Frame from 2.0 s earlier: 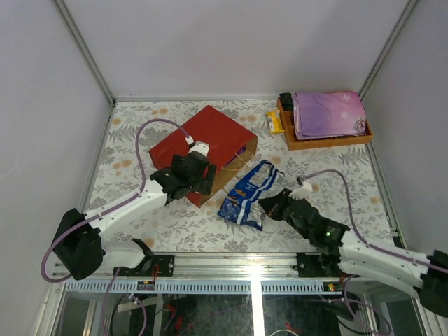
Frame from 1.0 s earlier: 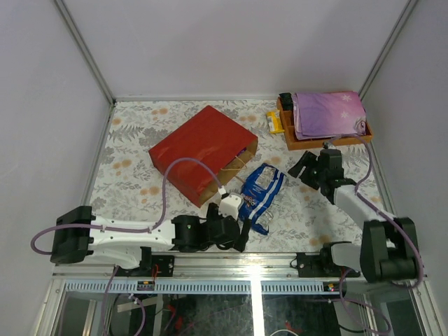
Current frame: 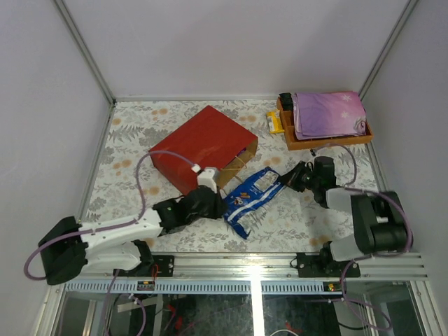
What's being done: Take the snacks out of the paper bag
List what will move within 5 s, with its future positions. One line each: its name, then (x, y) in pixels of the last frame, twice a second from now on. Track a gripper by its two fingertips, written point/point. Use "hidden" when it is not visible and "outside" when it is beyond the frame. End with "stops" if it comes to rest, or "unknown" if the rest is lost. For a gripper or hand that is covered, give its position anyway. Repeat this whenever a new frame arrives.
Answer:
blue chip bag: (252, 200) (253, 196) (253, 194) (252, 194) (255, 189) (259, 180) (264, 175) (259, 196) (257, 202) (256, 197) (255, 191)
robot's left gripper: (227, 206)/(227, 206) (204, 204)/(227, 205) (222, 213)/(240, 217) (211, 221)/(228, 223) (218, 218)/(230, 219) (235, 208)/(235, 208) (231, 187)/(231, 187) (209, 202)/(230, 205) (249, 210)/(266, 217) (238, 201)/(253, 202) (242, 199)/(256, 201)
robot's right gripper: (279, 179)/(279, 179) (291, 168)/(310, 175) (284, 176)/(298, 182) (282, 163)/(290, 169) (283, 164)/(286, 170) (279, 171)/(279, 171) (299, 149)/(299, 149) (299, 186)/(317, 196) (292, 189)/(305, 195) (286, 194)/(295, 200) (292, 189)/(296, 192)

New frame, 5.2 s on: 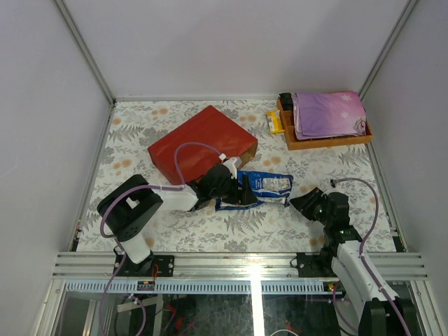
robot's right gripper: (290, 200)/(295, 203) (286, 201)/(291, 206) (286, 195)/(294, 202) (284, 196)/(292, 204) (279, 198)/(284, 202) (292, 192)/(292, 192) (285, 177)/(306, 181) (294, 185)/(306, 196) (282, 178)/(287, 188) (283, 153)/(285, 160) (289, 154)/(297, 161)

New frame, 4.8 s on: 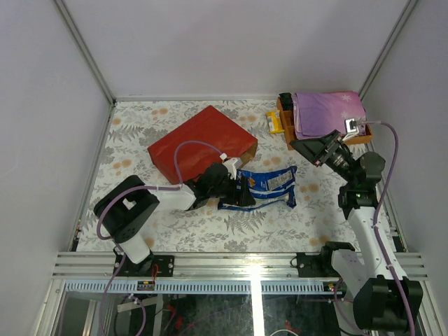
red paper bag: (203, 151) (202, 151) (202, 152) (198, 149) (195, 146) stops
blue chip bag: (258, 188) (244, 194) (241, 195) (238, 194) (235, 193) (235, 193) (234, 192) (236, 189) (266, 180) (286, 175) (290, 176)
teal Fox's candy bag: hidden hidden (217, 156) hidden hidden hidden (206, 155) (206, 155) (206, 155) hidden hidden
robot's left gripper: (241, 199)/(254, 202) (227, 202)/(242, 204) (225, 192)/(234, 193) (220, 192)/(220, 192) (205, 191)/(217, 191) (235, 194)/(255, 202) (246, 203)/(266, 213) (245, 202)/(264, 212) (241, 189)/(261, 199) (241, 184)/(261, 192) (223, 175)/(243, 180)
robot's right gripper: (291, 141)/(293, 145) (268, 176)/(277, 180) (242, 190)/(248, 192) (250, 188)/(255, 190) (269, 165)/(286, 169) (275, 191)/(286, 199) (272, 188)/(276, 194) (271, 187)/(271, 187) (287, 159)/(287, 159) (286, 163)/(307, 166) (303, 172)/(319, 182)

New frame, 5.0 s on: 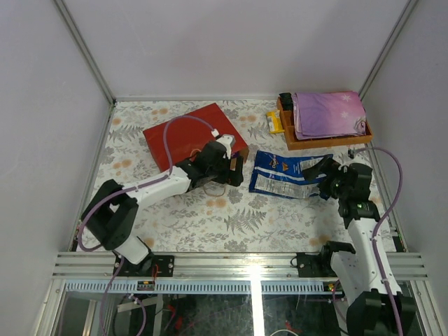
blue chip bag: (290, 176) (290, 176) (290, 176) (285, 175) (276, 176) (270, 177) (268, 178) (268, 178) (268, 178) (268, 178) (297, 169)
robot's left gripper: (223, 175)/(243, 180) (234, 179)/(247, 182) (245, 174)/(256, 176) (256, 175)/(256, 175) (240, 171)/(240, 171) (233, 176)/(233, 176) (231, 176)/(231, 176) (231, 176)/(231, 176) (231, 176)/(231, 176) (230, 176)/(230, 176) (231, 168)/(231, 168)
robot's right gripper: (303, 171)/(320, 182) (313, 170)/(322, 181) (331, 170)/(336, 184) (328, 179)/(333, 192) (317, 181)/(322, 192) (303, 182)/(307, 189) (304, 163)/(304, 166) (314, 163)/(319, 170) (307, 178)/(310, 187) (301, 183)/(302, 187) (323, 155)/(323, 155)

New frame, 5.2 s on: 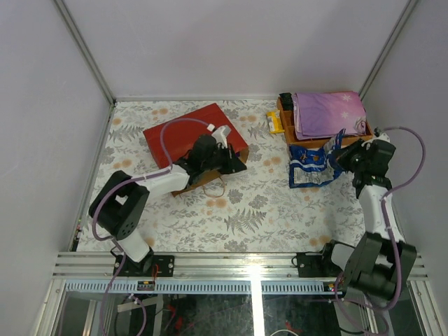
blue chip bag: (316, 164) (326, 167) stops
robot's left gripper: (246, 167)/(246, 167) (259, 169)/(259, 169) (256, 174)/(256, 174) (252, 178)/(252, 178) (250, 177)/(250, 177) (249, 177)/(249, 177) (247, 177)/(247, 177) (192, 145)/(213, 145) (187, 162)/(209, 165) (213, 156)/(214, 157) (221, 131)/(221, 131)
robot's right gripper: (333, 151)/(333, 151) (351, 147)/(369, 163) (348, 175)/(348, 175) (360, 166)/(360, 166) (364, 165)/(364, 165) (364, 173)/(364, 173) (364, 180)/(364, 180) (342, 143)/(357, 156) (250, 164)/(267, 169) (236, 166)/(250, 172) (227, 164)/(232, 173)

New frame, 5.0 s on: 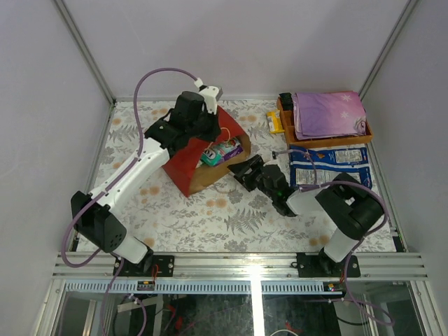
teal Fox's candy bag: (215, 151) (221, 153) (222, 153) (222, 152) (223, 151) (232, 162) (249, 182) (271, 193) (274, 165) (272, 155) (271, 154)
robot's left gripper: (221, 132)/(221, 132) (218, 142)/(218, 142) (214, 140)/(214, 140) (209, 137)/(209, 137) (208, 135)/(208, 135) stops
robot's right gripper: (229, 166)/(235, 175) (219, 151)/(223, 162) (217, 149)/(222, 160) (224, 165)/(229, 173) (216, 155)/(221, 162) (225, 159)/(225, 159) (249, 188)/(249, 188) (281, 207)/(281, 207) (281, 172)/(281, 172) (283, 159)/(285, 160) (284, 140)/(298, 142)

